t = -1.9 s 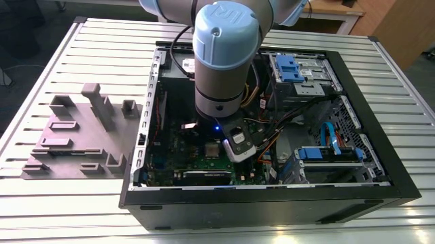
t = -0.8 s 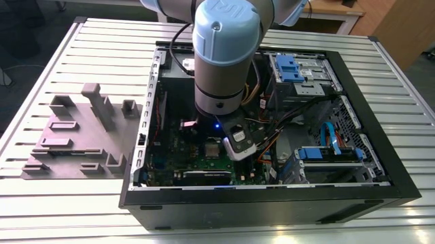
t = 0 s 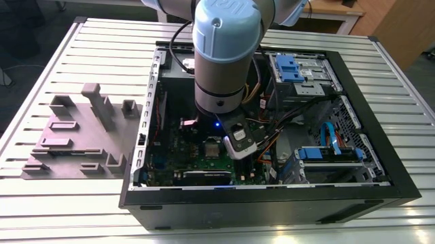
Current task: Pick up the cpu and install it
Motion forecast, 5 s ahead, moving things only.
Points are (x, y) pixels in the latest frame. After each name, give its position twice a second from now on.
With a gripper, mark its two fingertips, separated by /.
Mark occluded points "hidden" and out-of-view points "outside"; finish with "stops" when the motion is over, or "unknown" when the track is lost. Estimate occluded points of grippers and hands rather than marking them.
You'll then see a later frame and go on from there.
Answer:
gripper: (226, 152)/(205, 152) (224, 152)/(206, 152) (220, 152)/(211, 152) (216, 152)/(215, 152) (215, 152)/(215, 152) (215, 153)/(215, 153) (215, 153)/(215, 153) (215, 154)/(215, 154) (216, 153)/(215, 153) (216, 150)/(216, 150) (216, 148)/(216, 148)

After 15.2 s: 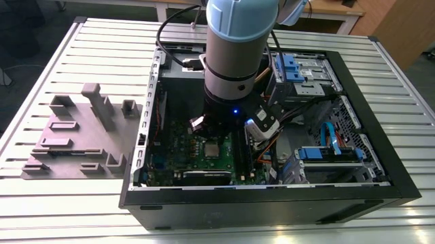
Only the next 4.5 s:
gripper: (222, 144)/(222, 144) (222, 144)/(222, 144) (222, 144)/(222, 144) (223, 143)/(223, 143) (226, 143)/(226, 143) (230, 141)/(230, 141) (233, 140)/(233, 140) stops

